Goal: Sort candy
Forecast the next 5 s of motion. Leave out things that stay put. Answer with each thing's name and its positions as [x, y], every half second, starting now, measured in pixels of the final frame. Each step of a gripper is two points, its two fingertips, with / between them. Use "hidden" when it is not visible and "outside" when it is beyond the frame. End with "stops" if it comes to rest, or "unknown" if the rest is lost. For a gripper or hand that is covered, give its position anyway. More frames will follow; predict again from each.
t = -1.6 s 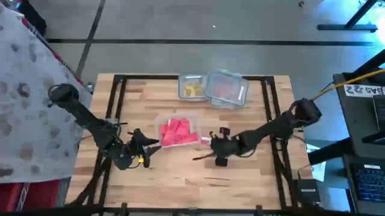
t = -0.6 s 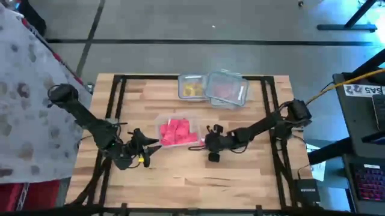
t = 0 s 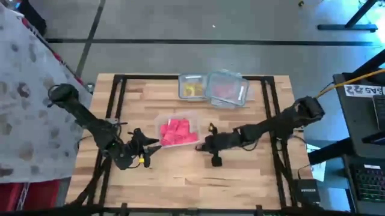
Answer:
pink wrapped candy: hidden hidden [172, 136] [172, 135] [171, 134] [170, 133] [171, 131] stops
robot's left gripper: [159, 141]/[162, 146] [160, 141]/[162, 146] [171, 135]/[173, 142] [178, 135]/[179, 146] [178, 146]/[178, 147] [178, 143]/[178, 143] [176, 134]/[176, 134] [172, 128]/[173, 132] [163, 125]/[165, 129] [161, 133]/[163, 138] [161, 135]/[163, 139]
robot's right gripper: [201, 150]/[201, 150] [178, 128]/[178, 128] [173, 138]/[173, 138] [170, 141]/[170, 141] [169, 141]/[169, 141] [171, 138]/[168, 133] [179, 135]/[173, 128] [186, 153]/[182, 143] [206, 132]/[209, 122] [223, 124]/[225, 115] [235, 115]/[236, 107]

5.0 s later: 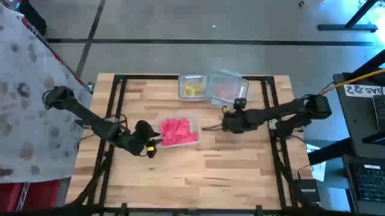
clear lid with blue rim: [227, 88] [236, 93] [245, 97] [246, 96] [246, 96] [246, 95] [247, 95] [211, 101] [175, 121] [171, 127] [178, 126]
robot's left gripper: [161, 135]/[163, 139] [161, 135]/[163, 139] [161, 136]/[164, 140] [162, 136]/[164, 141] [162, 137]/[164, 141] [162, 136]/[164, 141] [162, 136]/[164, 141] [164, 136]/[166, 141] [165, 144]/[166, 152] [167, 136]/[169, 143] [170, 134]/[172, 140]
robot's right gripper: [235, 114]/[236, 107] [233, 109]/[233, 107] [230, 109]/[230, 109] [227, 111]/[227, 111] [246, 133]/[246, 127] [248, 126]/[253, 120] [250, 116]/[250, 116] [230, 109]/[230, 109] [188, 125]/[188, 125] [192, 133]/[192, 133] [200, 129]/[200, 128]

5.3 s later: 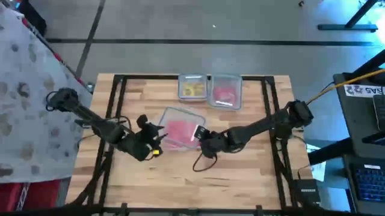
pink wrapped candy: [174, 130] [179, 132] [180, 132] [180, 132] [175, 134] [173, 136] stops
large clear candy container: [182, 132] [186, 133] [186, 133] [186, 133] [184, 136] [182, 138] [182, 139] [180, 140] [179, 140] stops
clear lid with blue rim: [181, 128] [183, 129] [182, 130] [182, 130] [182, 135] [182, 138] [184, 139] [181, 139] [179, 139] stops
robot's left gripper: [165, 128]/[168, 133] [163, 127]/[166, 132] [143, 125]/[147, 130] [149, 131]/[152, 134] [159, 147]/[161, 151] [157, 149]/[159, 152] [153, 150]/[154, 151] [146, 151]/[146, 151] [146, 151]/[146, 152] [147, 144]/[148, 145] [148, 147]/[148, 148]
robot's right gripper: [202, 135]/[201, 135] [210, 135]/[206, 133] [225, 135]/[224, 125] [214, 141]/[219, 134] [205, 141]/[209, 136] [212, 144]/[216, 138] [207, 161]/[210, 154] [209, 144]/[214, 138] [204, 151]/[207, 144] [212, 129]/[218, 123] [206, 139]/[208, 132]

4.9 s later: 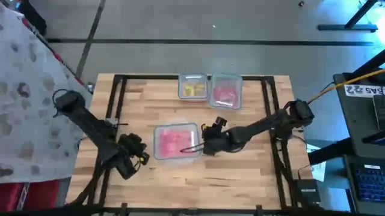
robot's left gripper: [146, 145]/[147, 145] [149, 149]/[150, 150] [149, 147]/[150, 148] [149, 148]/[150, 149] [139, 143]/[140, 143] [141, 142]/[142, 143] [143, 142]/[143, 143] [142, 155]/[143, 156] [144, 168]/[144, 169] [155, 158]/[156, 159] [166, 146]/[167, 147]
robot's right gripper: [205, 136]/[208, 129] [206, 146]/[208, 139] [206, 131]/[209, 124] [204, 137]/[206, 130] [204, 144]/[206, 136] [199, 136]/[202, 128] [201, 143]/[202, 136] [197, 125]/[200, 119] [194, 129]/[195, 127] [188, 138]/[188, 137] [199, 151]/[199, 151]

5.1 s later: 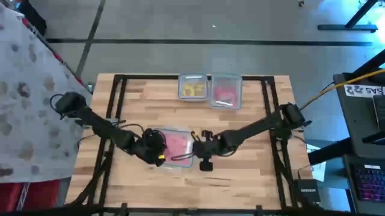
pink wrapped candy: [167, 140] [167, 141] [168, 142] [170, 140] [170, 136] [170, 136] [171, 131] [171, 135] [172, 139] [170, 139] [176, 139]
large clear candy container: [172, 146] [173, 146] [174, 146] [177, 144] [179, 139] [178, 138] [180, 133] [179, 137] [180, 141] [179, 141] [186, 141]
clear lid with blue rim: [172, 146] [173, 146] [174, 146] [177, 144] [179, 138] [178, 137] [180, 133] [179, 137] [180, 141] [179, 141] [186, 141]
robot's left gripper: [166, 146]/[166, 147] [168, 148]/[168, 148] [170, 147]/[170, 147] [171, 148]/[171, 148] [170, 150]/[171, 150] [171, 149]/[171, 149] [172, 147]/[172, 147] [175, 153]/[175, 153] [165, 150]/[165, 150] [155, 146]/[155, 146] [162, 144]/[162, 144]
robot's right gripper: [198, 153]/[198, 153] [195, 145]/[195, 145] [195, 170]/[195, 170] [196, 159]/[196, 159] [203, 144]/[204, 144] [186, 158]/[186, 158] [185, 145]/[185, 145] [190, 147]/[190, 147] [183, 140]/[183, 140] stops

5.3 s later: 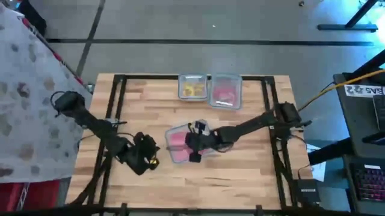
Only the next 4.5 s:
pink wrapped candy: [180, 139] [180, 140] [180, 140] [181, 151] [186, 155] [187, 155] [188, 155] [189, 158] [184, 143] [178, 136]
large clear candy container: [189, 142] [189, 142] [189, 143] [191, 152] [195, 156] [196, 157] [198, 156] [199, 158] [192, 145] [186, 137]
clear lid with blue rim: [189, 142] [189, 142] [189, 143] [191, 152] [195, 156] [196, 157] [198, 156] [199, 158] [192, 144] [186, 136]
robot's left gripper: [160, 148]/[160, 148] [170, 127]/[170, 127] [181, 122]/[181, 122] [185, 138]/[185, 138] [182, 140]/[182, 140] [180, 133]/[180, 133] [187, 143]/[187, 143] [189, 150]/[189, 150] [179, 131]/[179, 131] [172, 128]/[172, 128]
robot's right gripper: [186, 141]/[186, 141] [193, 151]/[193, 151] [192, 151]/[192, 151] [192, 152]/[192, 152] [198, 158]/[198, 158] [207, 174]/[207, 174] [206, 171]/[206, 171] [205, 170]/[205, 170] [203, 159]/[203, 159] [189, 145]/[189, 145]

